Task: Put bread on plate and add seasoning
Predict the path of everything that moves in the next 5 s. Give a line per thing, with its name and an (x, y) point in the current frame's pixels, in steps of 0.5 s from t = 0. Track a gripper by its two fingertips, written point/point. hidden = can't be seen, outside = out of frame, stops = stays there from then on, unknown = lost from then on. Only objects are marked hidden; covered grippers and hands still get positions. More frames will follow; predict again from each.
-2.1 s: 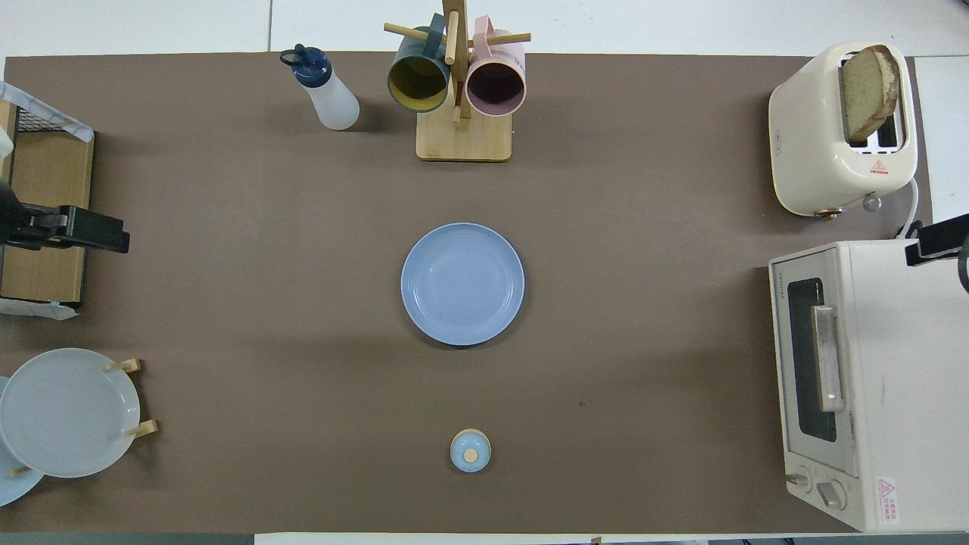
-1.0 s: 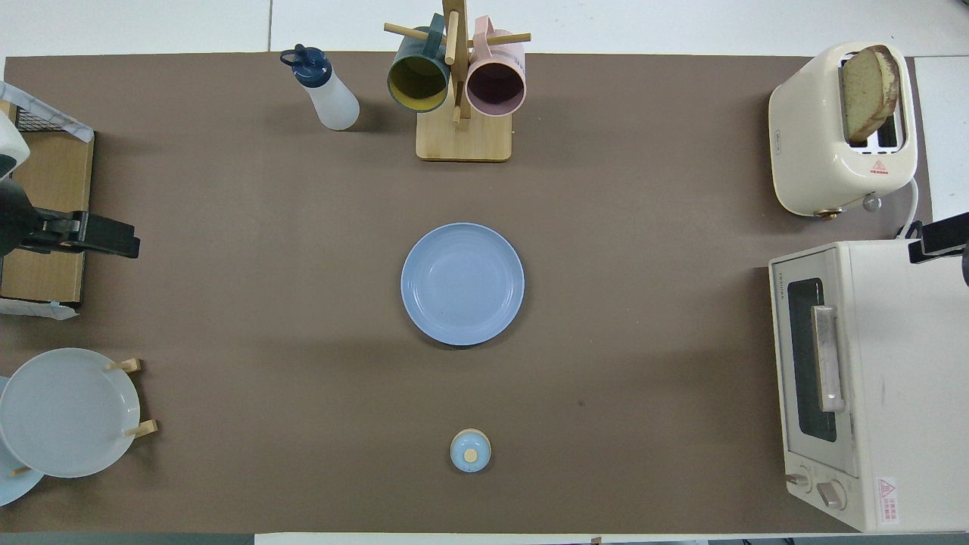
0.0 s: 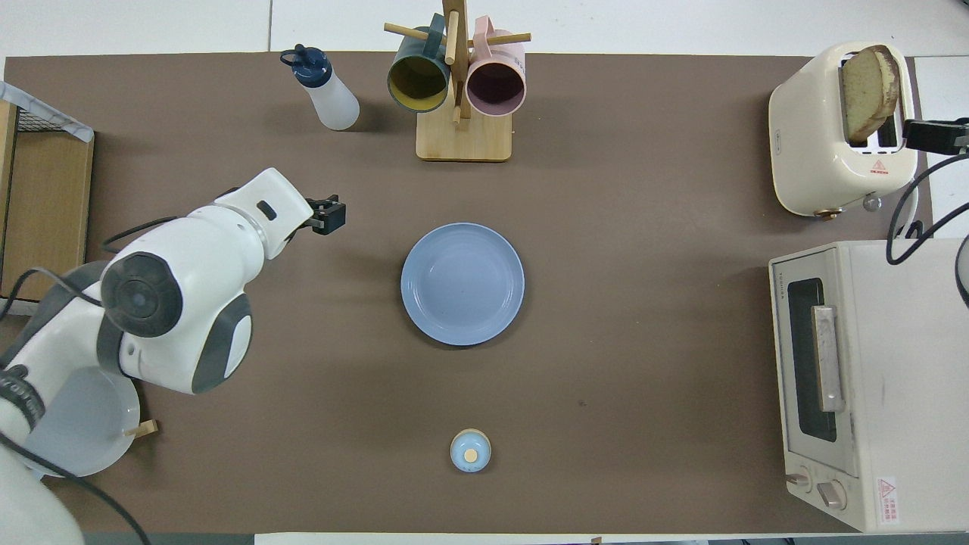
slice of bread: (868, 94) (868, 94) (872, 93) (879, 112) (785, 153) (609, 205) (479, 237) (440, 272) (462, 274) (479, 276) (478, 275)
seasoning bottle with blue cap: (324, 91) (324, 91) (324, 91) (324, 91) (324, 91) (324, 91) (330, 88) (327, 82) (298, 66) (251, 74) (203, 125)
robot's left gripper: (332, 197)/(273, 189) (356, 165)/(300, 160) (352, 122)/(297, 120) (348, 104)/(293, 103) (353, 100)/(299, 98) (362, 94)/(310, 93) (353, 87)/(322, 87) (347, 82)/(318, 82) (323, 59)/(295, 60) (277, 82)/(245, 75) (211, 148)/(180, 127)
robot's right gripper: outside/(910, 125) (944, 101)/(877, 94) (903, 81)/(882, 78) (929, 82)/(922, 82) (851, 133)/(845, 134) (602, 186)/(596, 186) (489, 214)/(485, 212) (449, 251)/(445, 250) (492, 257)/(488, 256) (516, 271)/(510, 269) (541, 259)/(502, 241)

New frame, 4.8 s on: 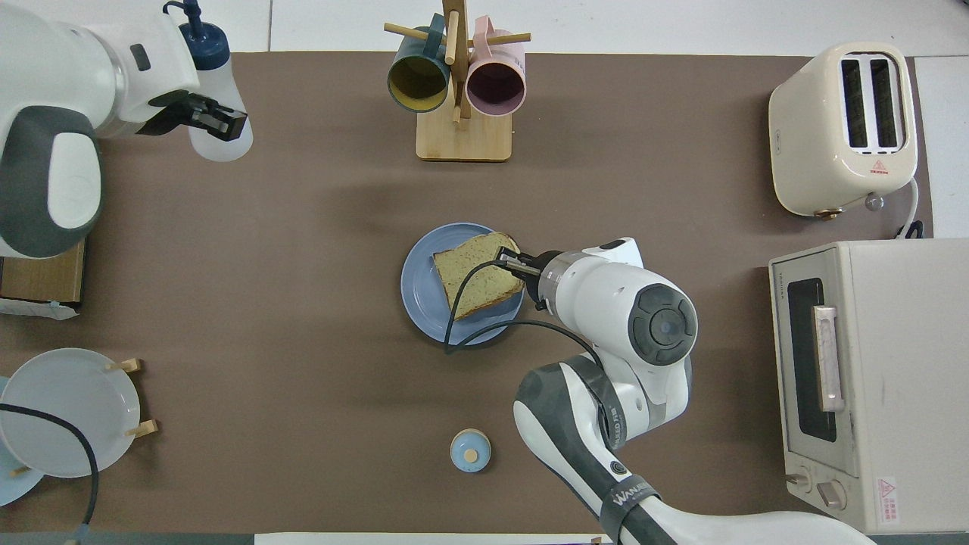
seasoning bottle with blue cap: (213, 92) (187, 182) (212, 284) (263, 340) (276, 360) (282, 368) (282, 368) (281, 367) (286, 362) (292, 356) (328, 325)
robot's left gripper: (236, 117)/(204, 101) (204, 216)/(180, 186) (217, 311)/(205, 275) (271, 370)/(263, 334) (285, 387)/(278, 352) (286, 388)/(279, 352) (286, 388)/(279, 352) (284, 387)/(276, 352) (289, 389)/(281, 353) (290, 386)/(282, 350) (317, 352)/(305, 319)
robot's right gripper: (526, 268)/(502, 258) (557, 256)/(505, 230) (500, 264)/(443, 221) (384, 329)/(325, 298) (335, 353)/(292, 337) (329, 341)/(296, 329) (317, 340)/(289, 330) (304, 334)/(300, 333) (336, 307)/(323, 301) (554, 239)/(495, 210) (856, 226)/(774, 209)

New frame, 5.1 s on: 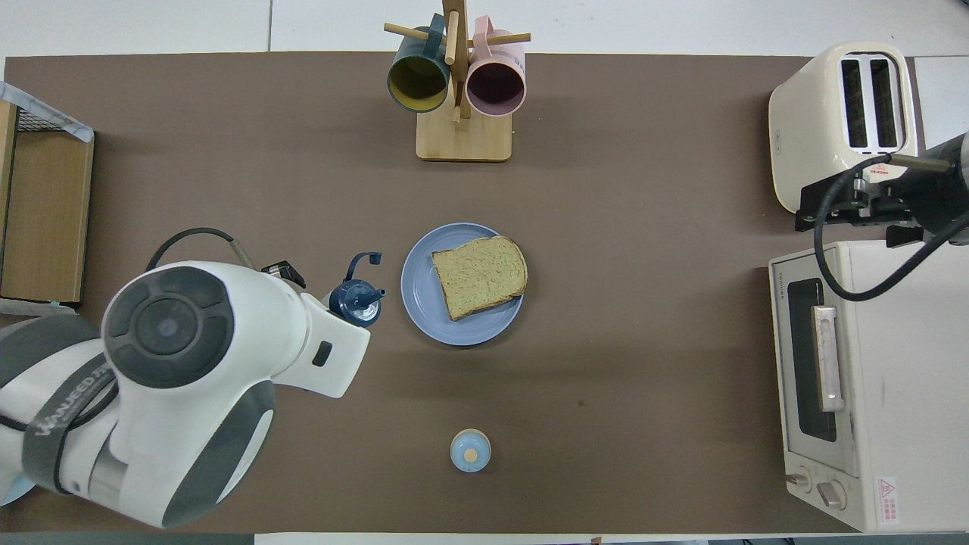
seasoning bottle with blue cap: (342, 313) (386, 286) (396, 273) (378, 277) (369, 271) (387, 254) (402, 250) (391, 233) (410, 241) (383, 227) (410, 243)
robot's left gripper: (323, 337)/(311, 305) (352, 308)/(340, 279) (368, 301)/(361, 272) (362, 292)/(358, 263) (346, 279)/(351, 251) (364, 257)/(372, 231) (378, 251)/(389, 226) (365, 231)/(374, 206) (398, 249)/(409, 224) (340, 220)/(347, 194) (389, 247)/(398, 221)
robot's right gripper: (886, 236)/(801, 222) (917, 264)/(834, 252) (943, 267)/(861, 252) (950, 266)/(869, 249) stops

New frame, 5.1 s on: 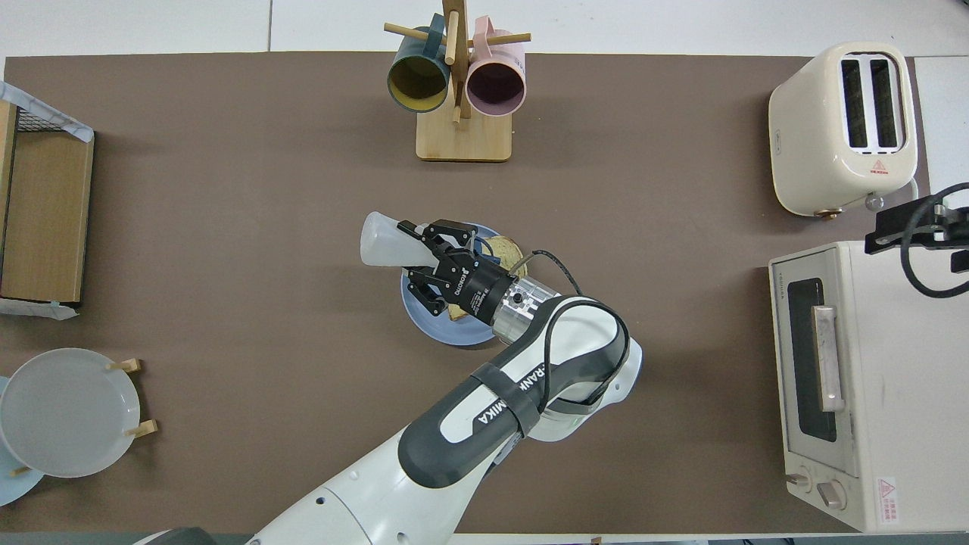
seasoning bottle with blue cap: (413, 245) (376, 192) (272, 97) (252, 67) (279, 75) (293, 81) (302, 91) (309, 100) stops
robot's left gripper: (390, 249)/(398, 223) (330, 214)/(313, 184) (278, 111)/(244, 93) (272, 70)/(241, 65) (302, 81)/(275, 79) (314, 84)/(288, 81) (322, 91)/(297, 87) (328, 105)/(306, 100) (332, 108)/(301, 101) (332, 121)/(290, 112) (313, 156)/(265, 145)

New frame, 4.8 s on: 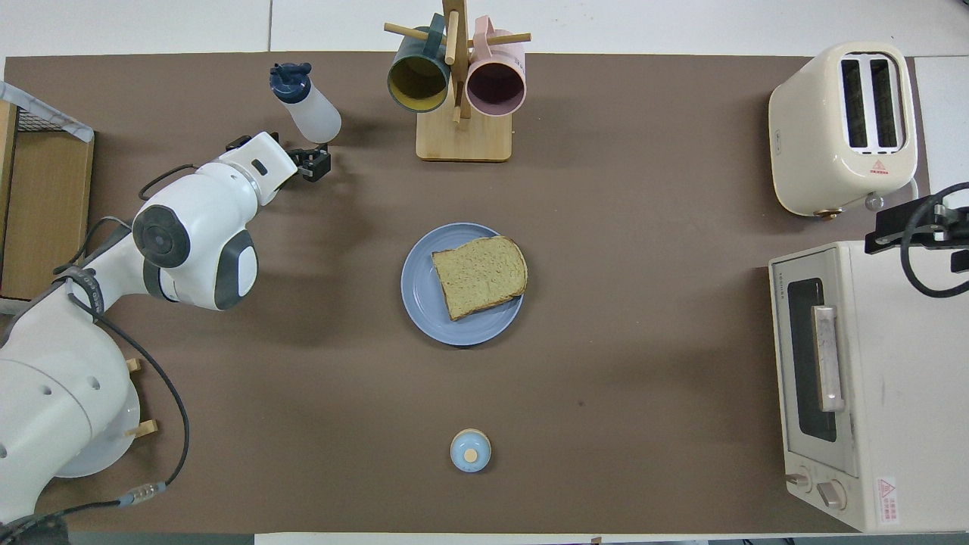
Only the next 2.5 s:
robot's left gripper: (321, 143)/(277, 135) (299, 181)/(245, 167) (233, 220)/(158, 209) (137, 233)/(46, 224) (78, 242)/outside (85, 234)/outside

